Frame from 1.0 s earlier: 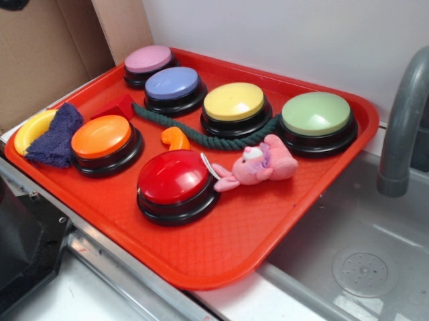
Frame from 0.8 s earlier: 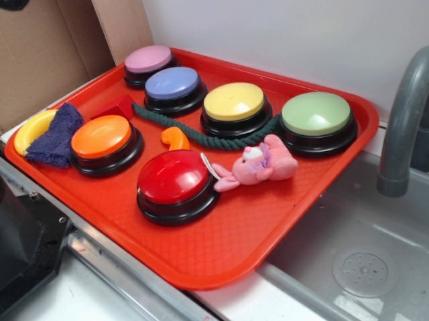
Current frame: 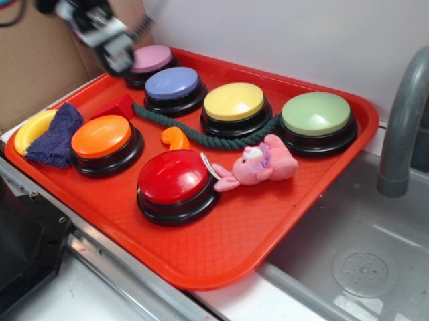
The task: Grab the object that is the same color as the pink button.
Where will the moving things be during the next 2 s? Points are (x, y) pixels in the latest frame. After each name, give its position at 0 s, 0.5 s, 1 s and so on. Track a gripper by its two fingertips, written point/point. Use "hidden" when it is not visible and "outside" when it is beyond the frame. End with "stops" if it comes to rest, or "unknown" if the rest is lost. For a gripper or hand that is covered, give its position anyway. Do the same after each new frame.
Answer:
pink plush bunny: (260, 165) (260, 165) (263, 165) (253, 161) (242, 158)
robot's right gripper: (110, 51)/(133, 72) (215, 117)/(236, 147) (252, 155)/(271, 190) (277, 164)/(292, 196) (264, 171)/(275, 196)

